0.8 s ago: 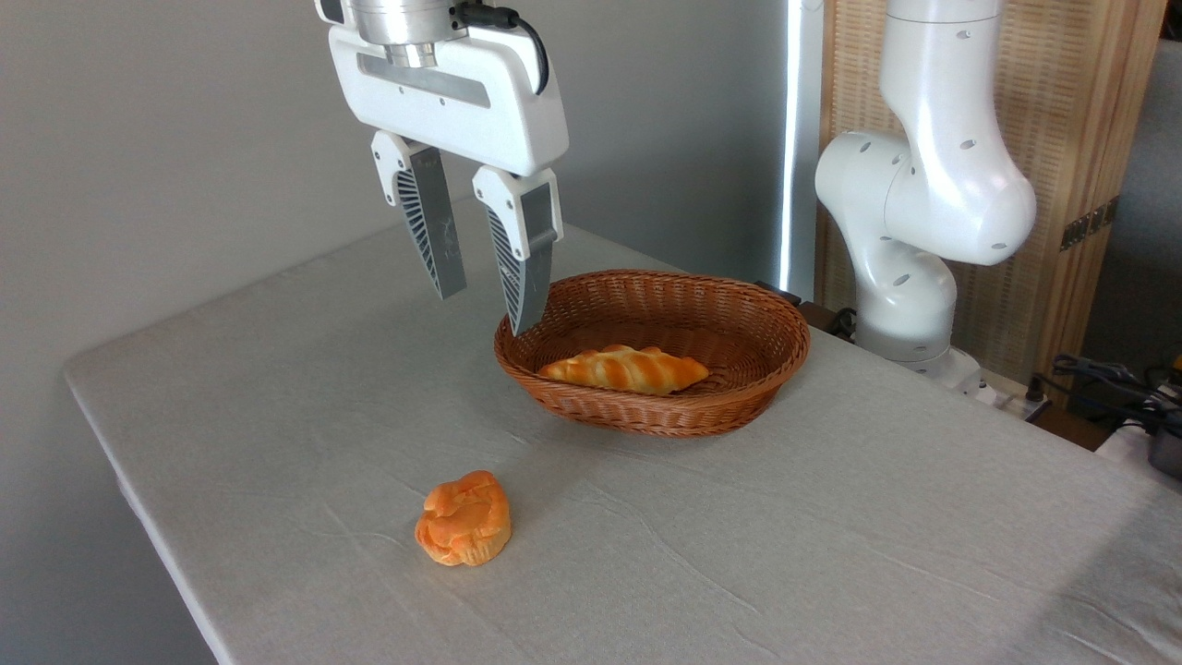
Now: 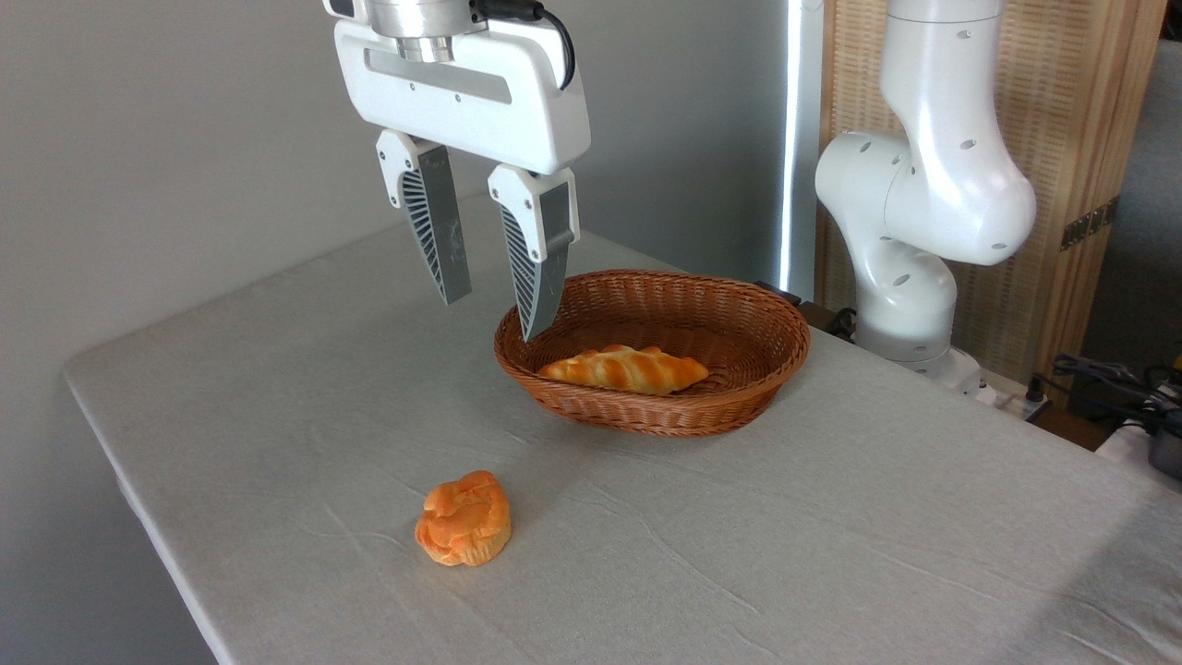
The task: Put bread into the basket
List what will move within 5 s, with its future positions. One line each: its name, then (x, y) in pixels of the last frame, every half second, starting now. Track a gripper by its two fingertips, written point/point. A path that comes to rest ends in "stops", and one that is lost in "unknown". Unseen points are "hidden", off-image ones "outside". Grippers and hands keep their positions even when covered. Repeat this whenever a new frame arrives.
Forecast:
round orange bread roll: (464, 519) (464, 519) (464, 519) (464, 519) (464, 519) (464, 520) (465, 525) (468, 521) (471, 514) (476, 491) (579, 352)
robot gripper: (458, 301)/(537, 336) (457, 318)/(539, 355) (454, 340)/(536, 380) (441, 387)/(509, 430) (429, 434)/(483, 481) (422, 476)/(464, 525) (437, 501)/(476, 545) (446, 504)/(477, 538) (455, 502)/(476, 525) (464, 482)/(478, 498) (566, 340)/(582, 349)

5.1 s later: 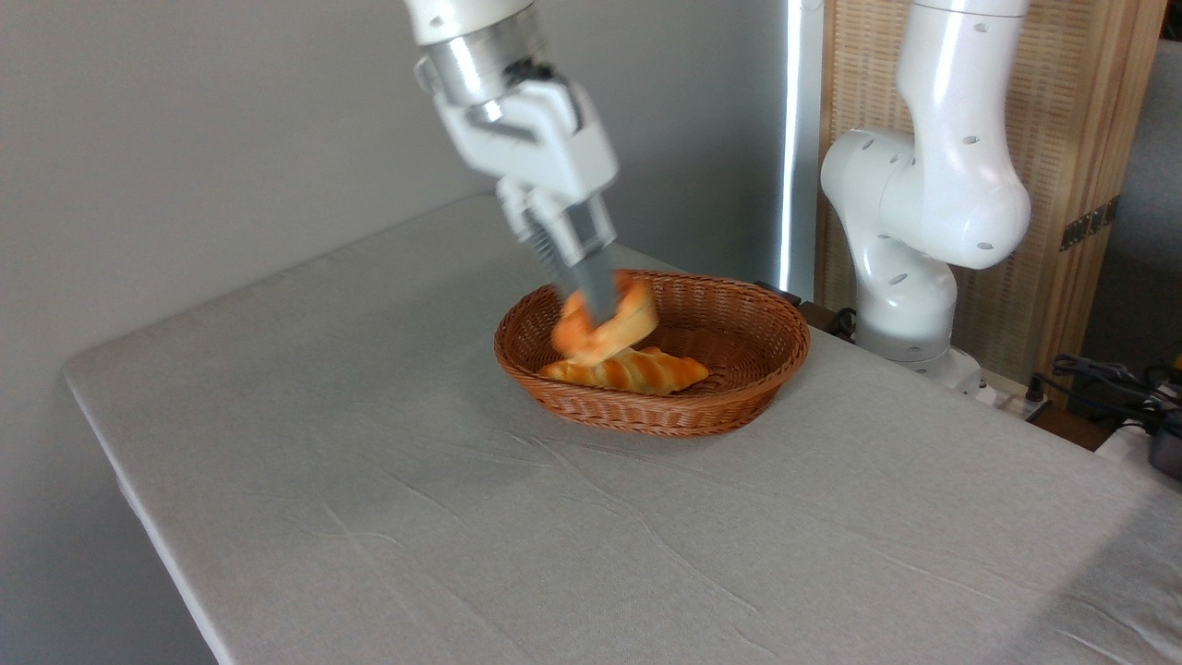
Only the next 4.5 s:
round orange bread roll: (604, 320) (715, 290) (698, 289) (713, 312) (741, 345) (737, 353) (732, 361) stops
robot gripper: (591, 307)/(608, 314) (700, 292)/(715, 297) (684, 289)/(698, 296) (672, 283)/(692, 298) (647, 278)/(679, 303) (558, 285)/(603, 315) (469, 292)/(526, 326) (423, 297)/(488, 334) (441, 300)/(507, 337) (460, 303)/(526, 340)

